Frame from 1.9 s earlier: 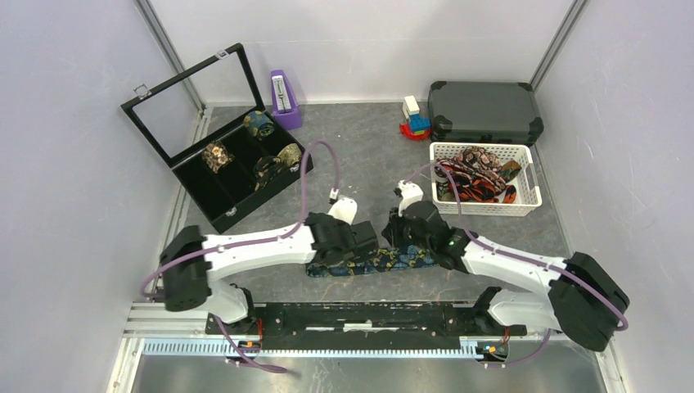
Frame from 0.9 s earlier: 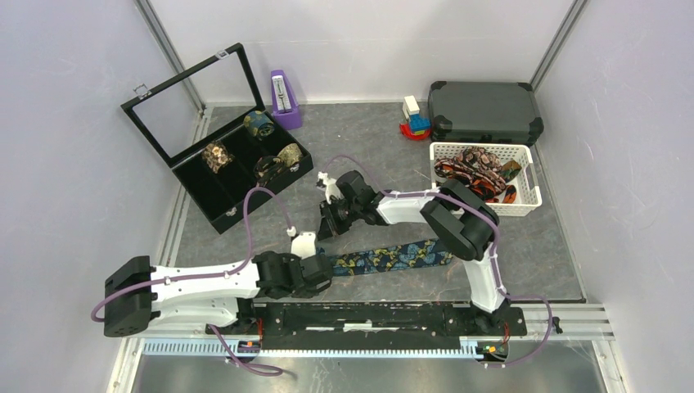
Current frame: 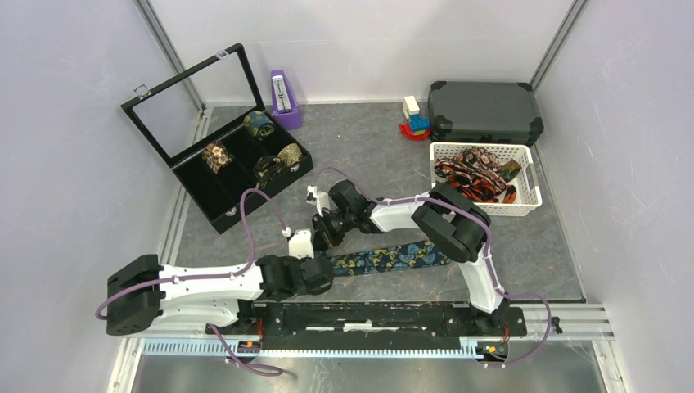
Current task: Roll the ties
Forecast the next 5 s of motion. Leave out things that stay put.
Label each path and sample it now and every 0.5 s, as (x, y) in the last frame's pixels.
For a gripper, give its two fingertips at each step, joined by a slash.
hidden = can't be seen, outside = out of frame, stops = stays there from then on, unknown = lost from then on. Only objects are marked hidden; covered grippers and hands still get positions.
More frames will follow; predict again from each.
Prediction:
robot's left gripper: (314, 280)/(314, 280) (314, 276)/(314, 276) (314, 276)/(314, 276) (308, 284)/(308, 284) (296, 277)/(296, 277) (292, 275)/(292, 275) (290, 274)/(290, 274) (290, 274)/(290, 274) (287, 272)/(307, 271) (298, 262)/(321, 261) (307, 259)/(327, 255)
robot's right gripper: (312, 254)/(312, 254) (313, 259)/(313, 259) (313, 256)/(313, 256) (318, 241)/(319, 240) (318, 221)/(320, 220) (306, 251)/(307, 250) (306, 256)/(307, 256) (315, 260)/(315, 260) (325, 261)/(326, 260) (332, 260)/(332, 260) (333, 260)/(333, 260)

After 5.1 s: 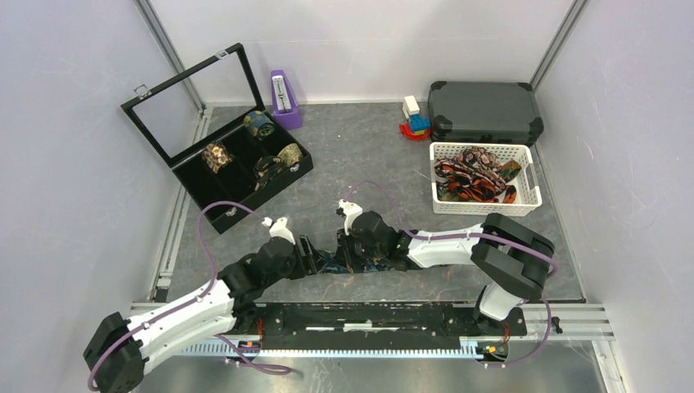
blue floral tie: (378, 262) (378, 262) (377, 262) (375, 260) (365, 258) (357, 256) (353, 254) stops
robot's left gripper: (309, 263)/(326, 259) (315, 261)/(328, 258) (322, 258)/(327, 258) (319, 258)/(323, 257) (305, 256)/(310, 255) (298, 257)/(303, 256) (293, 257)/(299, 257) (288, 257)/(294, 257) (286, 256)/(292, 256) (291, 254)/(297, 255) (293, 254)/(298, 255)
robot's right gripper: (334, 260)/(334, 260) (333, 260)/(333, 260) (333, 259)/(333, 259) (335, 261)/(338, 260) (337, 256)/(339, 254) (337, 255)/(339, 254) (353, 244)/(355, 243) (368, 243)/(370, 242) (380, 244)/(383, 243) (384, 245)/(387, 244) (385, 246)/(388, 245)

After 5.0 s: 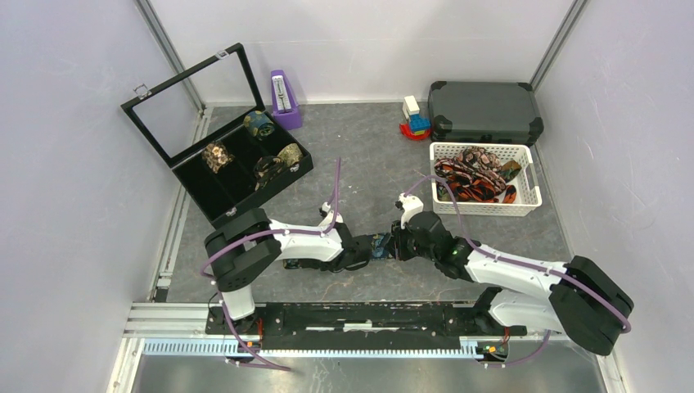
robot's left gripper: (293, 254)/(299, 255) (298, 252)/(309, 254) (309, 250)/(326, 252) (316, 243)/(337, 244) (296, 232)/(321, 231) (274, 242)/(298, 238) (273, 243)/(298, 239) (276, 246)/(300, 243) (291, 248)/(313, 246) (311, 255)/(331, 254) (310, 252)/(329, 250)
robot's right gripper: (386, 246)/(388, 245) (386, 246)/(388, 245) (385, 245)/(387, 244) (381, 242)/(383, 241) (349, 238)/(353, 236) (313, 242)/(315, 240) (316, 244)/(318, 243) (323, 245)/(324, 243) (330, 247)/(332, 246) (336, 246)/(337, 246) (337, 246)/(338, 245)

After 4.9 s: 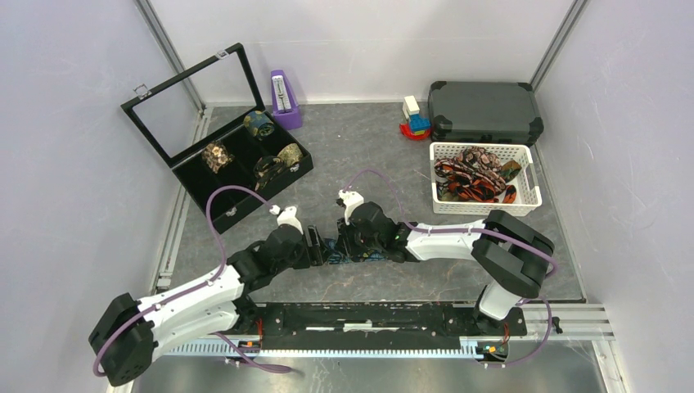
blue floral tie: (363, 251) (361, 251) (361, 251) (361, 251) (361, 251) (359, 251) (354, 251) (354, 253) (354, 254) (350, 254) (347, 254)
robot's left gripper: (310, 253)/(330, 251) (311, 250)/(328, 247) (318, 251)/(331, 247) (322, 252)/(333, 249) (326, 251)/(333, 248) (327, 250)/(331, 248) (312, 251)/(317, 249) (308, 253)/(315, 252) (303, 254)/(310, 254) (298, 253)/(306, 253) (295, 252)/(303, 252)
robot's right gripper: (337, 246)/(338, 245) (337, 246)/(338, 245) (337, 246)/(338, 245) (337, 246)/(338, 246) (338, 246)/(339, 246) (339, 247)/(341, 245) (340, 246)/(343, 244) (326, 251)/(327, 250) (317, 253)/(318, 253) (326, 252)/(328, 251) (364, 242)/(366, 241)

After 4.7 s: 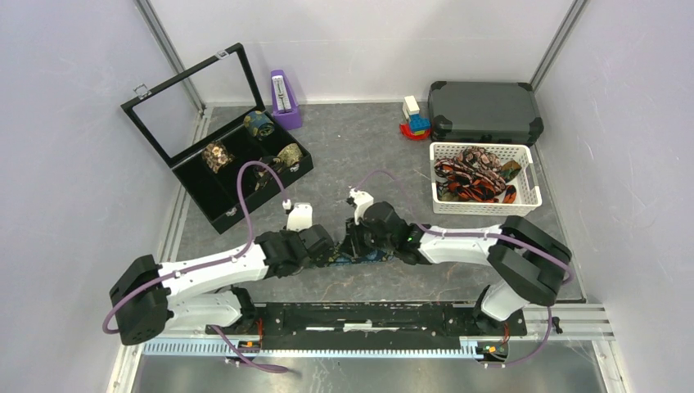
robot's left gripper: (297, 252)/(305, 253) (296, 251)/(303, 252) (304, 250)/(311, 252) (310, 250)/(315, 252) (312, 249)/(321, 253) (316, 247)/(333, 253) (308, 238)/(337, 244) (284, 247)/(312, 246) (283, 249)/(309, 246) (287, 252)/(312, 248) (290, 253)/(314, 250)
robot's right gripper: (341, 247)/(343, 246) (372, 238)/(374, 238) (383, 236)/(386, 235) (394, 234)/(397, 234) (396, 235)/(399, 234) (391, 226)/(394, 225) (378, 224)/(383, 222) (337, 241)/(345, 236) (318, 247)/(321, 245) stops

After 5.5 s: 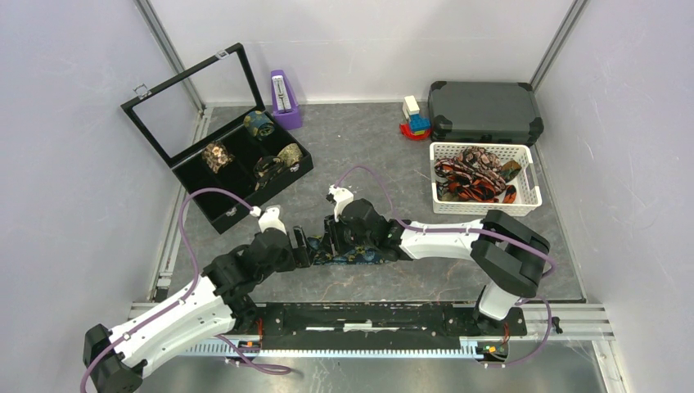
robot's left gripper: (290, 254)/(314, 251) (291, 254)/(315, 251) (297, 251)/(319, 247) (305, 248)/(322, 245) (314, 246)/(322, 245) (313, 247)/(320, 246) (309, 249)/(317, 248) (304, 248)/(313, 249) (298, 247)/(308, 248) (298, 247)/(307, 248) (305, 247)/(314, 249)
robot's right gripper: (320, 245)/(324, 243) (328, 250)/(331, 248) (331, 249)/(334, 247) (333, 248)/(336, 247) (334, 248)/(337, 247) (333, 244)/(338, 242) (331, 252)/(334, 250) (322, 257)/(325, 256) (348, 243)/(351, 242) (376, 236)/(381, 234) (387, 232)/(396, 229)

